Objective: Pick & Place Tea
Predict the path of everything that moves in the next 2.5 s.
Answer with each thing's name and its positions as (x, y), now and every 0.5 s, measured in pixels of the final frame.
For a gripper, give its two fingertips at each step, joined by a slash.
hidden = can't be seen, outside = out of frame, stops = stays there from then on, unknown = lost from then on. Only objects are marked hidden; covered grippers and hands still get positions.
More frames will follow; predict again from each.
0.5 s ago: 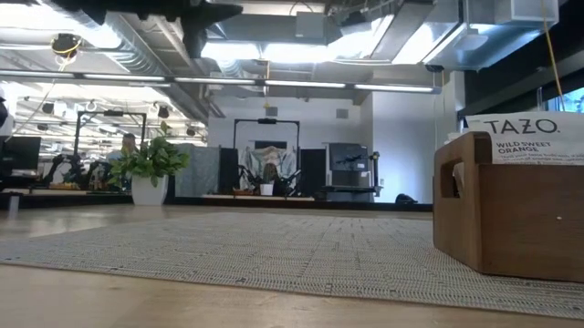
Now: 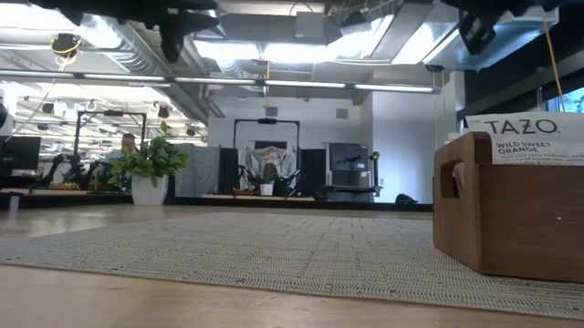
robot's left gripper: (223, 21)/(221, 8) (187, 42)/(184, 30) (174, 73)/(172, 61) (173, 99)/(173, 90) (169, 118)/(170, 111) (169, 118)/(170, 111)
robot's right gripper: outside (469, 17)/(469, 18) (469, 42)/(468, 43) (460, 68)/(459, 68) (459, 75)/(458, 76) (459, 74)/(458, 77)

